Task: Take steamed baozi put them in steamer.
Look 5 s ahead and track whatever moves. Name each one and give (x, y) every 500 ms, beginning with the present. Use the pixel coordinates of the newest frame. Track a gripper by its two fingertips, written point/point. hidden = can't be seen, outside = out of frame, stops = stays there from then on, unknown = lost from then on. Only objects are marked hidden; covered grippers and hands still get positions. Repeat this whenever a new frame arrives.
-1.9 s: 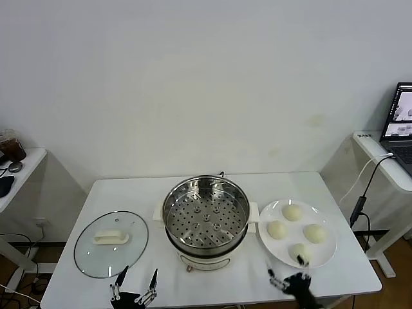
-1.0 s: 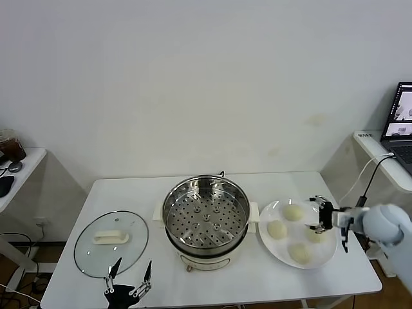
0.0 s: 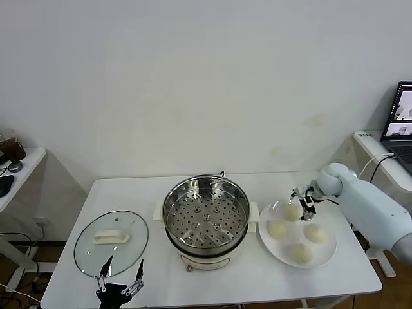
white baozi: (292, 212) (292, 212) (293, 211) (282, 186) (241, 172) (209, 189) (206, 196) (205, 198) stops
robot's left gripper: (112, 256)/(141, 260) (111, 255)/(141, 259) (109, 254)/(139, 258) (109, 252)/(139, 256) (102, 250)/(132, 253) (93, 249)/(124, 251) (91, 249)/(122, 251) (90, 248)/(121, 250) (90, 242)/(121, 244) stops
robot's right gripper: (290, 200)/(298, 220) (290, 204)/(296, 219) (291, 207)/(295, 218) (284, 179)/(289, 191) (232, 164)/(241, 176) (198, 189)/(212, 196) (200, 196)/(215, 199) (191, 194)/(214, 198) (211, 168)/(233, 182) (269, 179)/(282, 201) (285, 205)/(295, 227)

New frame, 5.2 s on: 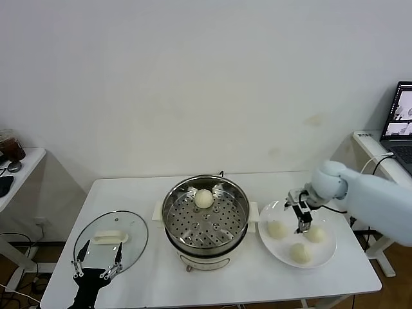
white baozi: (277, 230) (277, 230) (276, 229) (280, 218) (266, 181) (215, 192) (191, 207) (187, 212) stops
robot's left gripper: (89, 241)/(120, 243) (87, 240)/(118, 243) (86, 240)/(117, 242) (88, 238)/(120, 240) (94, 232)/(124, 235) (90, 235)/(121, 237) (87, 234)/(118, 236) (86, 233)/(117, 236) (86, 232)/(117, 235) (93, 233)/(123, 237) (90, 236)/(121, 239)
robot's right gripper: (284, 212)/(294, 234) (277, 219)/(285, 240) (274, 222)/(279, 236) (280, 213)/(284, 224) (263, 175)/(267, 188) (212, 186)/(215, 200) (189, 202)/(191, 216) (184, 206)/(186, 225) (198, 192)/(204, 217) (263, 193)/(274, 217) (296, 220)/(307, 245)

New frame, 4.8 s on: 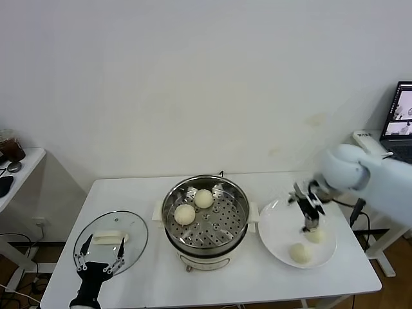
white baozi: (301, 253) (301, 253) (301, 253) (301, 250) (297, 232) (274, 193) (250, 206) (226, 220) (207, 231) stops
robot's left gripper: (91, 235)/(122, 239) (88, 237)/(120, 240) (86, 237)/(118, 240) (86, 237)/(117, 240) (88, 234)/(120, 238) (87, 232)/(119, 236) (79, 233)/(112, 236) (78, 234)/(111, 237) (78, 235)/(111, 237) (78, 233)/(111, 236) (83, 230)/(116, 234)
robot's right gripper: (289, 208)/(300, 233) (301, 233)/(312, 257) (299, 240)/(309, 264) (298, 245)/(303, 259) (298, 229)/(303, 241) (258, 181)/(266, 193) (201, 207)/(213, 215) (193, 226)/(208, 229) (202, 231)/(217, 232) (196, 220)/(222, 224) (230, 187)/(251, 205)

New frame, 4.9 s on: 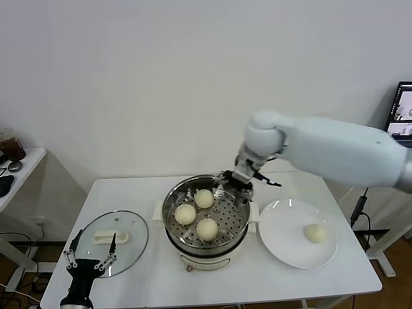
white baozi: (315, 233) (315, 233) (315, 233) (315, 233) (315, 232) (305, 215) (268, 191) (232, 194) (225, 207) stops
robot's left gripper: (81, 230)/(114, 234) (89, 232)/(121, 236) (88, 233)/(120, 237) (86, 234)/(119, 238) (86, 234)/(118, 238) (90, 231)/(122, 235) (92, 227)/(123, 232) (86, 226)/(118, 230) stops
robot's right gripper: (218, 192)/(241, 207) (281, 190)/(293, 213) (312, 211)/(320, 233) (315, 221)/(322, 243) (314, 228)/(317, 239) (313, 215)/(316, 225) (263, 177)/(266, 189) (229, 192)/(232, 204) (227, 201)/(228, 213) (224, 195)/(226, 217) (221, 176)/(218, 202)

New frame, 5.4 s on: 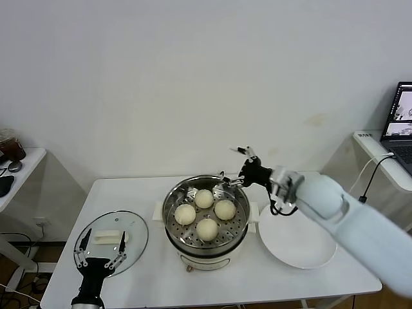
glass lid with cream handle: (111, 244) (111, 244) (111, 244) (111, 244) (111, 244) (111, 244) (107, 243) (106, 238) (135, 226) (163, 213) (186, 208)
robot's left gripper: (91, 229)/(123, 232) (84, 228)/(116, 234) (90, 238)/(106, 251) (104, 237)/(108, 252) (107, 220)/(110, 235) (110, 218)/(111, 228) (109, 221)/(109, 223) (93, 213)/(93, 215) (101, 185)/(103, 188) (153, 180)/(154, 183) (190, 181)/(191, 184)
robot's right gripper: (231, 146)/(217, 171) (291, 165)/(265, 178) (338, 220)/(309, 222) (343, 241)/(314, 241) (341, 249)/(313, 248) (338, 251)/(309, 251) (333, 251)/(305, 252) (326, 249)/(298, 251) (321, 248)/(294, 253) (316, 249)/(288, 254) (312, 249)/(286, 255)

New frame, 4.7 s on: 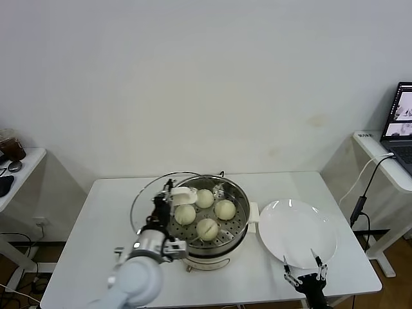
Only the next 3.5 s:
glass lid with cream handle: (174, 208) (194, 208) (206, 210) stops
robot's left gripper: (171, 180)/(172, 183) (199, 181)/(199, 184) (205, 182)/(205, 185) (204, 184)/(205, 187) (200, 184)/(203, 195) (171, 198)/(196, 215) (118, 240)/(150, 244) (107, 270)/(138, 271)
robot's right gripper: (314, 249)/(287, 255) (312, 249)/(285, 255) (311, 250)/(285, 256) (310, 250)/(284, 257) (311, 250)/(285, 258) (308, 249)/(282, 256) (301, 256)/(275, 263) (294, 263)/(268, 271)

